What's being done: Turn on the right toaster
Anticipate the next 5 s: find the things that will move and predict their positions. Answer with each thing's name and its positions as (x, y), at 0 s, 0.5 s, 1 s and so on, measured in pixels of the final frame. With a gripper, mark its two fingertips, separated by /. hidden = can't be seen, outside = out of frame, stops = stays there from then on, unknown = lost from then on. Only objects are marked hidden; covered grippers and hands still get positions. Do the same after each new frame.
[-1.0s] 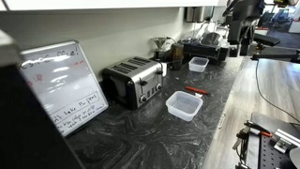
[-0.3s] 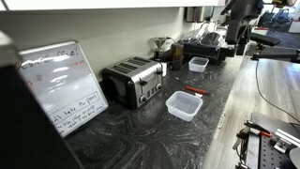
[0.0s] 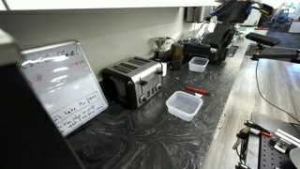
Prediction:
black toaster lever: (159, 72) (159, 72) (159, 72) (159, 72) (159, 72) (159, 72) (159, 72) (159, 72) (159, 73) (159, 77) (159, 80)
black robot gripper: (211, 61)/(218, 62) (186, 58)/(189, 59) (174, 62)/(176, 63) (169, 63)/(171, 64) (165, 65)/(167, 66) (160, 60)/(162, 61) (159, 65)/(161, 66) (158, 69)/(160, 70) (158, 71)/(160, 72) (158, 74)/(160, 75) (157, 78)/(159, 79)

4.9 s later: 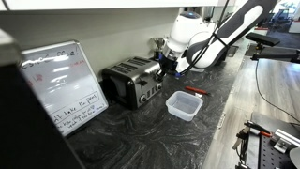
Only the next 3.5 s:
black toaster lever: (159, 80) (159, 81) (159, 81) (159, 80) (159, 76) (159, 72) stops
black robot gripper: (157, 78)/(159, 79) (157, 78)/(159, 79) (157, 78)/(159, 79) (158, 78)/(160, 79) (161, 76)/(162, 77) (164, 75)/(165, 75) (170, 71)/(172, 72) (174, 68)/(176, 69)

